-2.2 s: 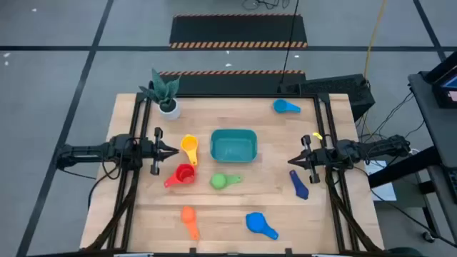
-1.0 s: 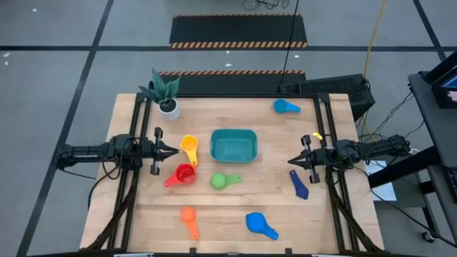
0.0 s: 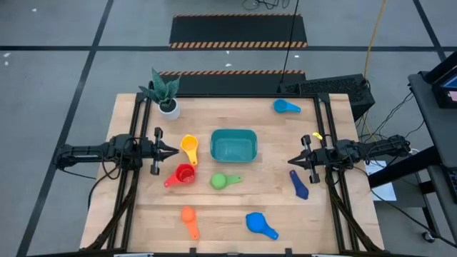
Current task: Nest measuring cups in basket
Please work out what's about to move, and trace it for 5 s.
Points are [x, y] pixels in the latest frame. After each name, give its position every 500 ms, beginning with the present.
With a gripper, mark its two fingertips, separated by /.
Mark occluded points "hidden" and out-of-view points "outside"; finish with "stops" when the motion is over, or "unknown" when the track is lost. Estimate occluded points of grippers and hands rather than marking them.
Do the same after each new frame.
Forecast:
robot's right gripper: [288, 163]/[288, 163] [288, 163]/[288, 163] [288, 163]/[288, 163] [288, 163]/[288, 163] [288, 163]/[288, 163] [292, 159]/[292, 159] [306, 149]/[306, 149] [302, 143]/[302, 143] [274, 148]/[274, 148] [272, 149]/[272, 149] [268, 149]/[268, 149]

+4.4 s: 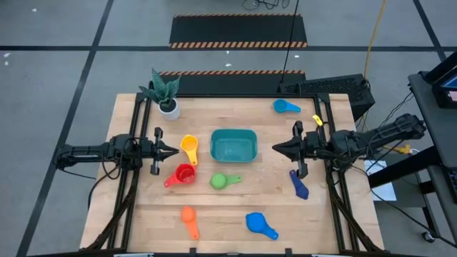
robot's left gripper: [179, 151]/[179, 153] [178, 149]/[178, 150] [176, 146]/[176, 148] [188, 151]/[188, 152] [202, 162]/[202, 164] [206, 178]/[206, 180] [208, 188]/[207, 190] stops
robot's right gripper: [272, 148]/[272, 148] [270, 149]/[270, 149] [260, 153]/[260, 153] [259, 154]/[259, 154] [264, 171]/[264, 171] [271, 215]/[271, 215] [291, 236]/[291, 236] [288, 244]/[286, 239] [281, 243]/[277, 236] [277, 236]/[273, 231] [277, 233]/[273, 228]

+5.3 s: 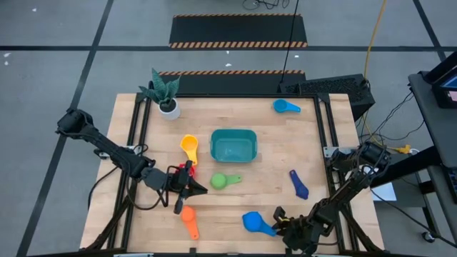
large blue measuring cup: [257, 223] [255, 221] [253, 213] [253, 196] [253, 178] [257, 162] [267, 141] [270, 146] [270, 156] [271, 173] [279, 191]
robot's left gripper: [208, 191]/[207, 193] [208, 191]/[208, 192] [208, 190]/[208, 192] [213, 183]/[213, 185] [215, 177]/[215, 179] [218, 169]/[218, 170] [220, 161]/[220, 163] [221, 159]/[221, 160] [224, 166]/[224, 167] [239, 176]/[239, 178] [260, 200]/[260, 202]
robot's right gripper: [276, 233]/[273, 229] [273, 230]/[271, 228] [270, 227]/[270, 227] [268, 213]/[268, 213] [272, 195]/[272, 195] [276, 179]/[276, 179] [281, 161]/[281, 161] [291, 160]/[291, 160] [290, 172]/[290, 171] [291, 190]/[291, 190] [300, 204]/[300, 204]

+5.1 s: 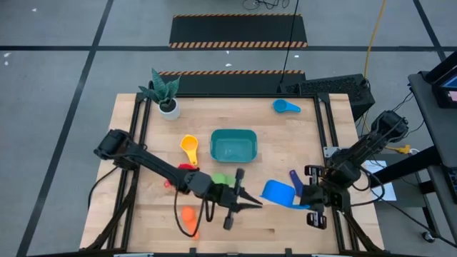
large blue measuring cup: [281, 195] [271, 191] [257, 184] [252, 166] [250, 150] [249, 141] [249, 132] [257, 146] [251, 162] [238, 162] [231, 157]
robot's left gripper: [263, 205]/[262, 208] [269, 201]/[266, 214] [268, 188]/[266, 203] [268, 174]/[266, 187] [266, 163]/[265, 166] [263, 161]/[262, 162] [262, 153]/[262, 153] [267, 167]/[267, 167] [255, 170]/[255, 170] [232, 167]/[232, 167] [220, 165]/[221, 166]
robot's right gripper: [300, 205]/[300, 205] [289, 204]/[289, 204] [277, 198]/[277, 198] [270, 180]/[270, 180] [265, 164]/[265, 164] [263, 159]/[263, 159] [265, 147]/[266, 144] [278, 141]/[283, 134] [285, 154]/[293, 145] [258, 172]/[265, 158] [236, 168]/[241, 155]

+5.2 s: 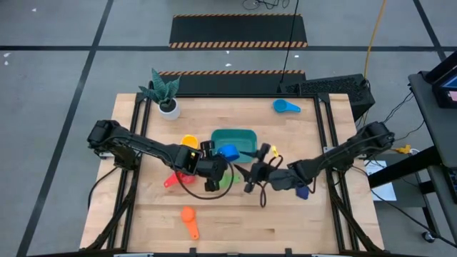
large blue measuring cup: [228, 156] [229, 156] [232, 155] [243, 155] [253, 154] [260, 150] [266, 147] [272, 143] [271, 142] [269, 143] [265, 143]
robot's left gripper: [221, 164]/[221, 165] [223, 165]/[223, 166] [228, 162]/[229, 167] [216, 152]/[218, 159] [216, 147]/[218, 155] [234, 154]/[235, 162] [244, 155]/[246, 163] [251, 161]/[254, 170] [255, 161]/[257, 169] [256, 162]/[257, 165] [255, 161]/[255, 161]
robot's right gripper: [234, 163]/[239, 151] [234, 156]/[238, 149] [240, 146]/[240, 146] [256, 143]/[256, 143] [260, 142]/[260, 142] [266, 138]/[266, 138] [281, 131]/[281, 131] [276, 132]/[276, 132] [275, 132]/[275, 132] [272, 133]/[272, 133] [271, 133]/[271, 132]

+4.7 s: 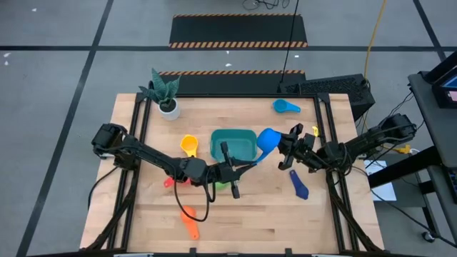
large blue measuring cup: [268, 143] [264, 143] [231, 134] [205, 151] [192, 163] [189, 169] [188, 172] [188, 174] [190, 176] stops
red measuring cup: [181, 175] [181, 175] [181, 175] [181, 175] [181, 175] [181, 175] [182, 174] [184, 174] [186, 175] [189, 176] [191, 178]
robot's left gripper: [256, 163]/[256, 163] [249, 161]/[249, 161] [213, 151]/[213, 151] [188, 163]/[188, 163] [172, 173]/[172, 173] [175, 179]/[175, 179] [174, 183]/[174, 183] [175, 183]/[175, 184] [176, 186]/[176, 186] stops
robot's right gripper: [271, 133]/[271, 133] [270, 138]/[272, 133] [272, 145]/[278, 134] stops

